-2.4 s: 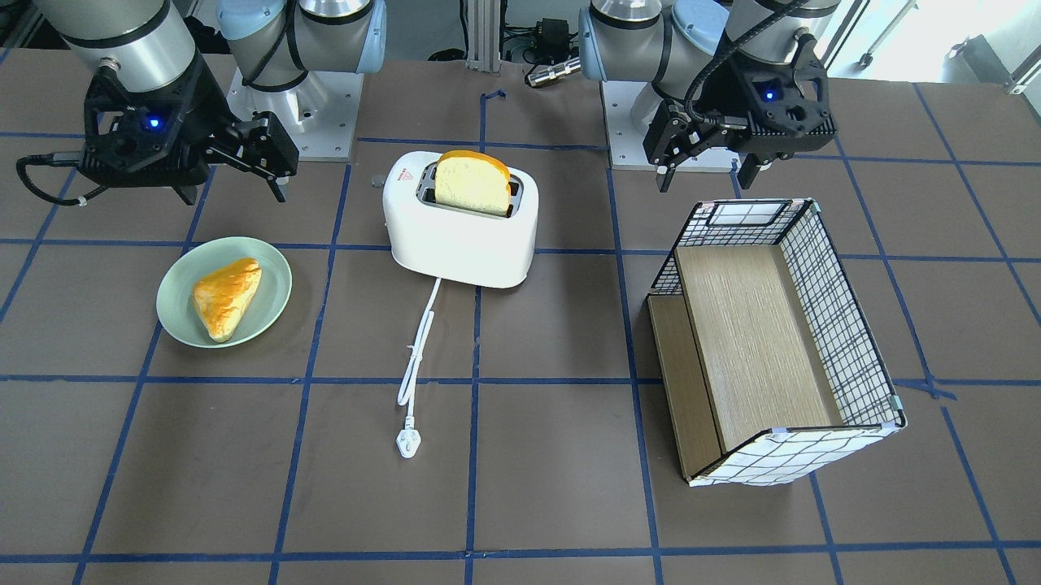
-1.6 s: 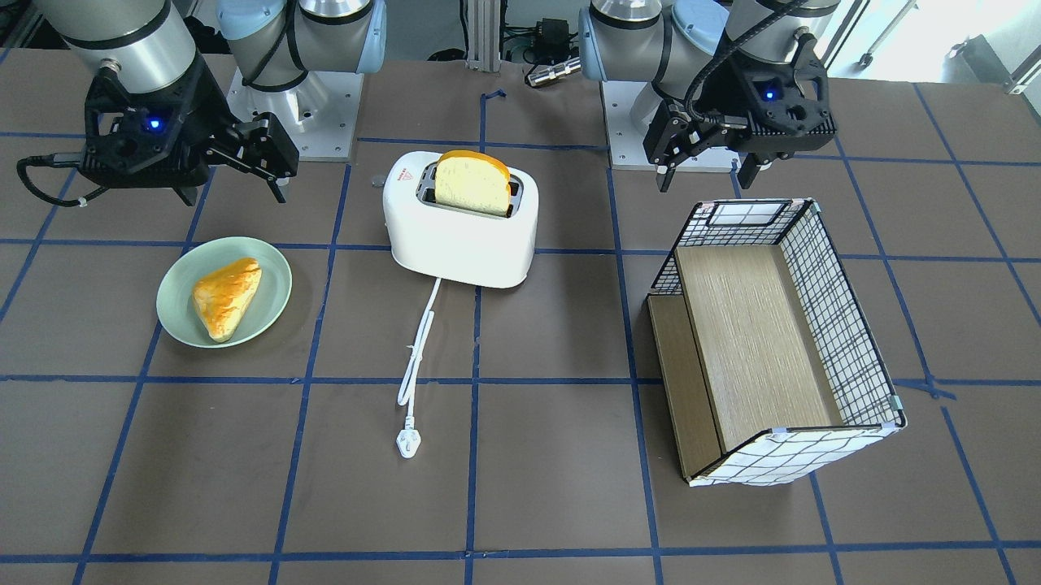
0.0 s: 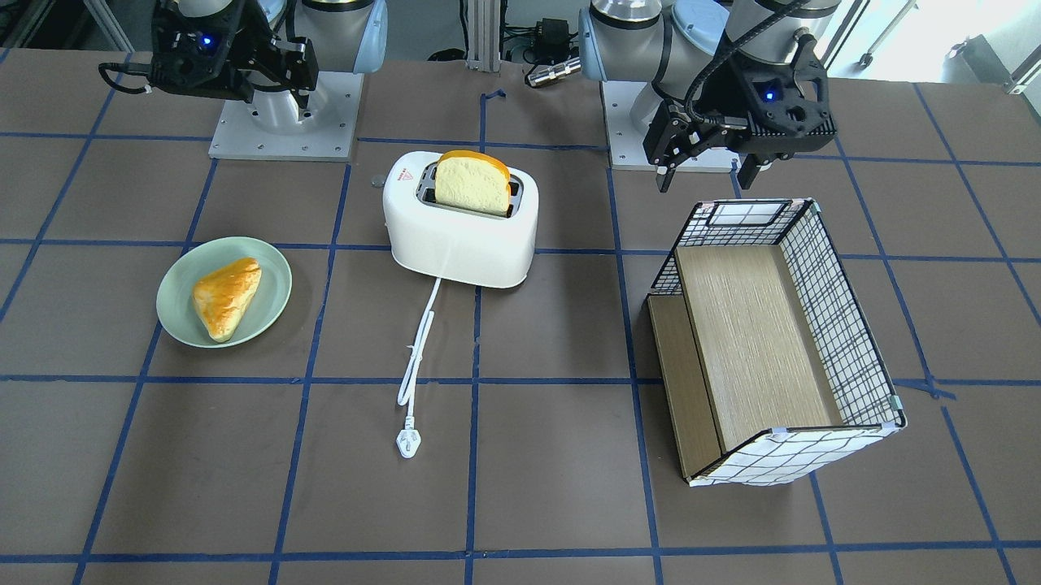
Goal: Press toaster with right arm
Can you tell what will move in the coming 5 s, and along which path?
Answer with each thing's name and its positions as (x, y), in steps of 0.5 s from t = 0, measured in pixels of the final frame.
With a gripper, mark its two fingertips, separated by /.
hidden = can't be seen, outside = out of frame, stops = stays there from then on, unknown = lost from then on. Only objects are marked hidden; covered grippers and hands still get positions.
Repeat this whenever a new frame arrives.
robot's right gripper: (306, 104)/(252, 98) (299, 111)/(298, 110) (326, 155)/(326, 155) (349, 165)/(349, 165) (357, 162)/(357, 162) (372, 157)/(371, 157) (372, 166)/(372, 166) (375, 179)/(375, 179) (377, 182)/(377, 182) (380, 184)/(380, 183) (381, 194)/(381, 194)

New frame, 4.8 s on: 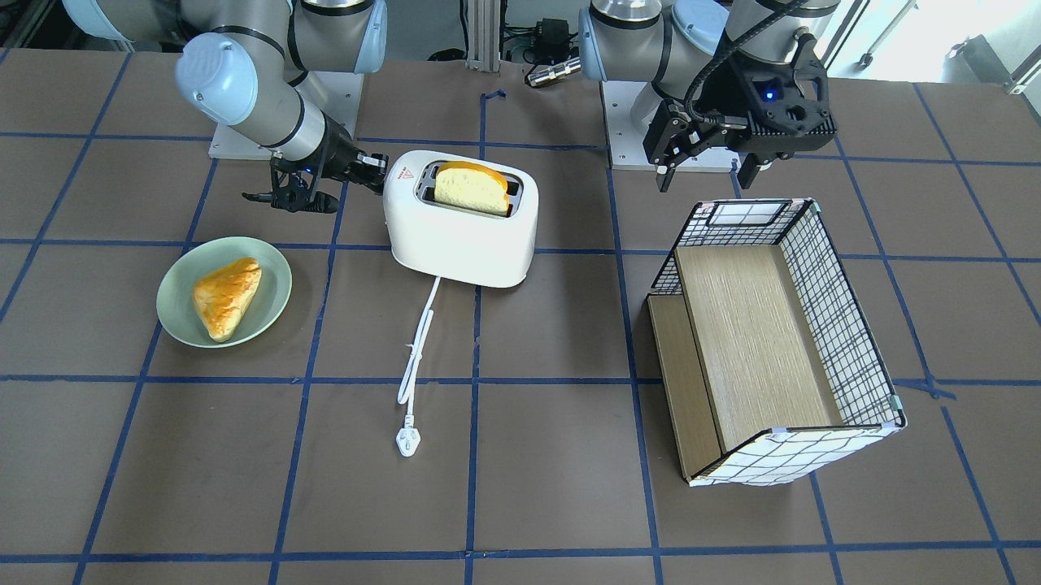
robot's right gripper: (380, 189)/(380, 189) (382, 202)/(382, 202) (383, 211)/(383, 211) (383, 213)/(382, 213) (360, 215)/(360, 215) (318, 198)/(318, 198) (281, 214)/(247, 209) (276, 213)/(189, 209) (262, 208)/(169, 209) (254, 209)/(159, 211) (254, 222)/(160, 222)

